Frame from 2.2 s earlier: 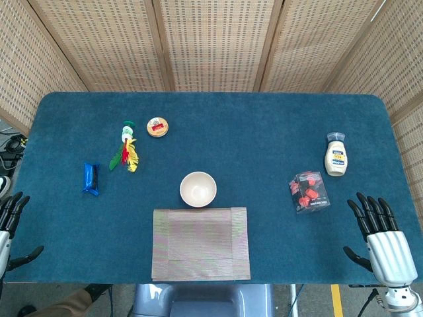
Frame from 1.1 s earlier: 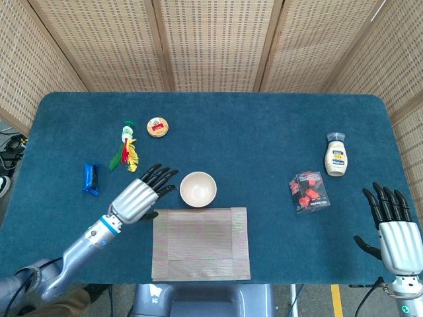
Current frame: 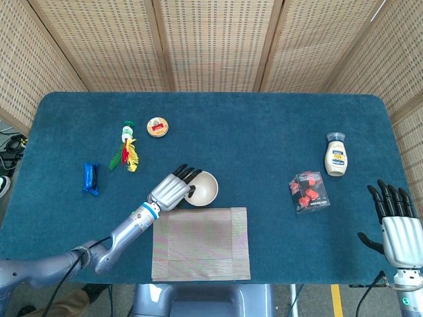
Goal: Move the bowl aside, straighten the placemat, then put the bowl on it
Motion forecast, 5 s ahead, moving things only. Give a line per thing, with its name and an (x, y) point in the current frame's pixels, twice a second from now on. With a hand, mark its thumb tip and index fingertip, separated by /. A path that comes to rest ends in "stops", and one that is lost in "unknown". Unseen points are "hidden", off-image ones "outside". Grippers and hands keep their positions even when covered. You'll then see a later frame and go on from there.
cream bowl: (200, 188) (187, 176) (163, 155) (94, 155) (67, 164) (64, 169) stops
left robot hand: (183, 200)/(190, 196) (170, 190)/(174, 186) (146, 170)/(150, 166) (84, 172)/(86, 167) (62, 180)/(63, 173) (66, 186)/(63, 155) (103, 218)/(108, 188) (135, 254)/(148, 240) (148, 271)/(160, 264) (153, 273)/(161, 269) (157, 273)/(163, 271)
right robot hand: (358, 233)/(368, 186) (358, 235)/(368, 187) (357, 238)/(366, 190) (351, 240)/(359, 192) (350, 240)/(357, 192) (351, 239)/(358, 192) (353, 238)/(361, 191) (355, 237)/(364, 190) stops

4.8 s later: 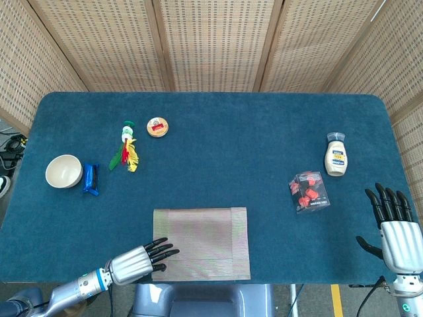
beige woven placemat: (201, 244) (202, 244) (202, 244) (202, 243) (203, 243) (203, 242) (200, 236) (192, 210) (190, 204) stops
left robot hand: (157, 273)/(163, 271) (159, 273)/(164, 271) (160, 274)/(165, 272) (162, 274)/(166, 273) (162, 272)/(166, 271) (170, 251)/(172, 250) (170, 198)/(172, 195) (146, 157)/(148, 150) (117, 161)/(110, 122) (70, 198)/(59, 148) (58, 216)/(48, 166)
right robot hand: (357, 237)/(366, 190) (357, 237)/(366, 190) (357, 237)/(366, 190) (357, 237)/(366, 190) (356, 237)/(366, 190) (357, 237)/(366, 190) (356, 237)/(365, 190) (355, 237)/(364, 189) (350, 241)/(352, 194) (319, 253)/(303, 211) (280, 264)/(252, 233)

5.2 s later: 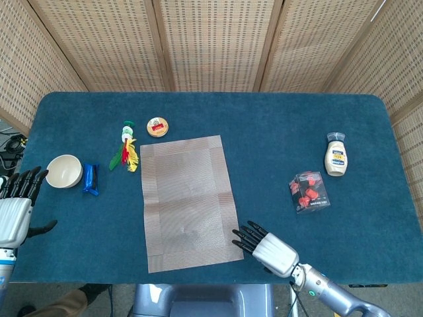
beige woven placemat: (190, 204) (190, 204) (190, 204) (190, 204) (196, 211) (210, 229) (225, 211) (224, 195) stops
left robot hand: (57, 221)/(48, 170) (57, 221)/(49, 170) (58, 221)/(50, 171) (60, 222)/(51, 171) (61, 222)/(54, 172) (63, 223)/(57, 173) (63, 221)/(57, 172) (61, 216)/(54, 168) (65, 215)/(59, 166) (92, 214)/(94, 169) (138, 213)/(161, 183)
right robot hand: (264, 269)/(233, 242) (242, 258)/(215, 242) (232, 253)/(210, 237) (224, 249)/(210, 238) (228, 250)/(222, 245) (248, 256)/(242, 253) (256, 205)/(237, 196) (238, 170)/(223, 165) (241, 168)/(223, 155) (295, 208)/(272, 165) (329, 225)/(330, 179)

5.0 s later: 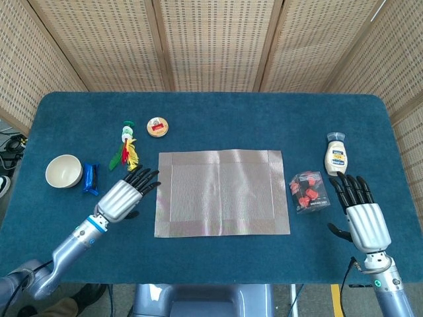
beige woven placemat: (222, 194) (222, 194) (222, 194) (225, 193) (228, 192) (227, 193) (225, 205) (218, 217) (207, 223) stops
left robot hand: (138, 213)/(161, 183) (152, 211)/(174, 196) (158, 212)/(178, 199) (164, 212)/(182, 201) (169, 212)/(183, 203) (173, 212)/(181, 208) (178, 236)/(186, 234) (171, 253)/(179, 251) (154, 250)/(162, 247) (151, 244)/(159, 240) (150, 244)/(161, 239)
right robot hand: (329, 225)/(330, 179) (331, 226)/(335, 180) (331, 225)/(337, 179) (332, 225)/(337, 179) (331, 226)/(336, 179) (329, 227)/(335, 180) (332, 225)/(338, 178) (332, 225)/(339, 177) (330, 225)/(337, 178) stops

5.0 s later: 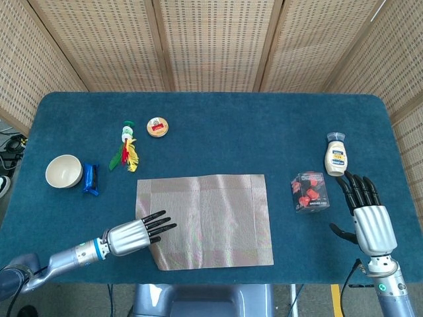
cream bowl: (63, 171) (63, 171) (63, 171) (63, 171) (65, 169) (68, 166) (118, 169) (201, 211) (211, 217) (204, 221) (204, 220)
left robot hand: (150, 244)/(161, 239) (117, 232)/(144, 205) (69, 201)/(68, 157) (58, 196)/(58, 176) (57, 185)/(59, 181) (59, 179)/(61, 174) (105, 184)/(107, 180) (182, 220)/(184, 217) (194, 223)/(197, 221) (173, 225)/(200, 192) (125, 197)/(132, 154)
right robot hand: (330, 225)/(336, 178) (328, 227)/(333, 180) (327, 228)/(332, 180) (325, 228)/(330, 181) (325, 228)/(330, 181) (325, 228)/(331, 181) (328, 227)/(334, 179) (330, 226)/(338, 178) (332, 225)/(341, 177) (331, 225)/(339, 178) (339, 224)/(347, 177)

